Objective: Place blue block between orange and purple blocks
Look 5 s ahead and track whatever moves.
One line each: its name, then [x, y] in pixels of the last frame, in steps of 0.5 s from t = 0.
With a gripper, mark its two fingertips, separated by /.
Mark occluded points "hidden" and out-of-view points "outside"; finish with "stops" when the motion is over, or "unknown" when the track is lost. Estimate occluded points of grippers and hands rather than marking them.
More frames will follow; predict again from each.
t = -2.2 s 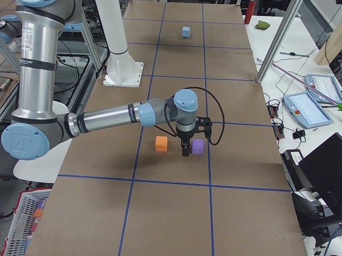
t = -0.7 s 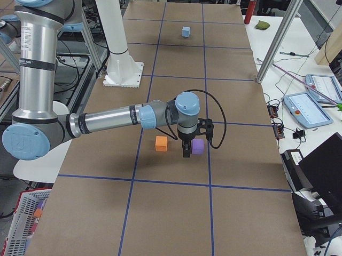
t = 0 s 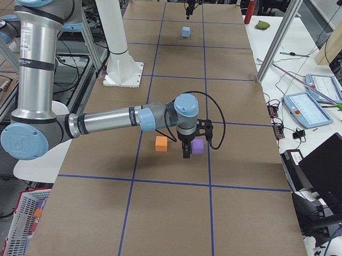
light blue block: [186, 32] [186, 32] [186, 32] [186, 32] [185, 34] [185, 44] [184, 53] [184, 66] [184, 79] [183, 81] [183, 82]
robot's left gripper: [190, 17]/[187, 21] [189, 24]/[186, 28] [188, 27]/[185, 32] [186, 30]/[184, 35] [185, 33]/[184, 35] [188, 33]/[188, 35] [187, 45]/[187, 48] [183, 68]/[184, 71] [183, 78]/[184, 82] [183, 80]/[183, 84] [184, 75]/[185, 82]
robot's right gripper: [186, 139]/[187, 156] [187, 141]/[187, 159] [187, 142]/[187, 159] [186, 143]/[187, 160] [186, 142]/[187, 160] [186, 141]/[187, 158] [185, 140]/[187, 157] [185, 138]/[187, 154] [185, 137]/[187, 153] [186, 135]/[189, 151] [187, 133]/[190, 149]

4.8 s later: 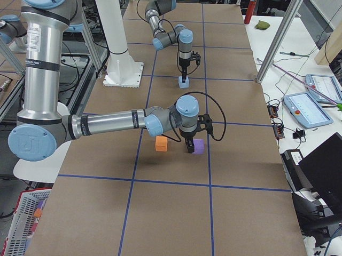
light blue block: [183, 82] [183, 82] [183, 82] [183, 82] [183, 82] [183, 82] [183, 82] [184, 82] [187, 83] [190, 85] [190, 101]
robot's left gripper: [184, 76]/[184, 83] [186, 67]/[186, 74] [186, 49]/[186, 54] [188, 36]/[187, 42] [187, 33]/[186, 39] stops
robot's right gripper: [186, 134]/[190, 150] [192, 125]/[195, 140] [200, 95]/[201, 108] [193, 74]/[193, 85] [189, 71]/[191, 80] [188, 73]/[190, 82] [185, 74]/[187, 82] [183, 76]/[186, 84] [185, 77]/[187, 82] [191, 80]/[192, 85] [192, 95]/[192, 101]

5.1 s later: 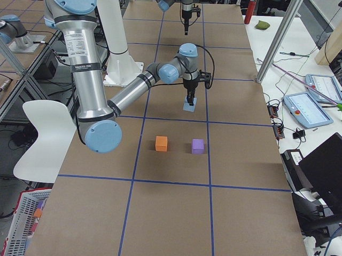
light blue block: [190, 105] [185, 122] [183, 133] [182, 139] [182, 142] [181, 145] stops
robot's right gripper: [193, 100]/[192, 105] [188, 119]/[187, 125] [186, 129]/[185, 135] [185, 136]/[184, 142] [185, 142]/[183, 148] [184, 141]/[183, 148] [185, 142]/[184, 148] [185, 140]/[184, 148] [184, 139]/[183, 149] [184, 137]/[183, 150] [183, 131]/[182, 145]

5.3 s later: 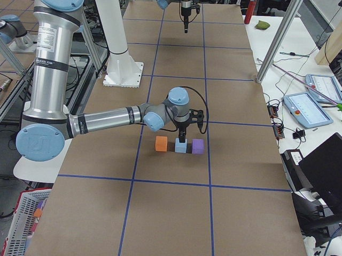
robot's left gripper: [185, 29]/[185, 34] [189, 18]/[189, 23] [195, 2]/[193, 7] outside stops
robot's right gripper: [185, 127]/[184, 142] [191, 136]/[191, 153] [198, 138]/[198, 156] [194, 142]/[195, 160] [193, 145]/[193, 163] [190, 148]/[189, 166] [188, 152]/[187, 170] [189, 151]/[189, 169] [190, 147]/[190, 165] stops

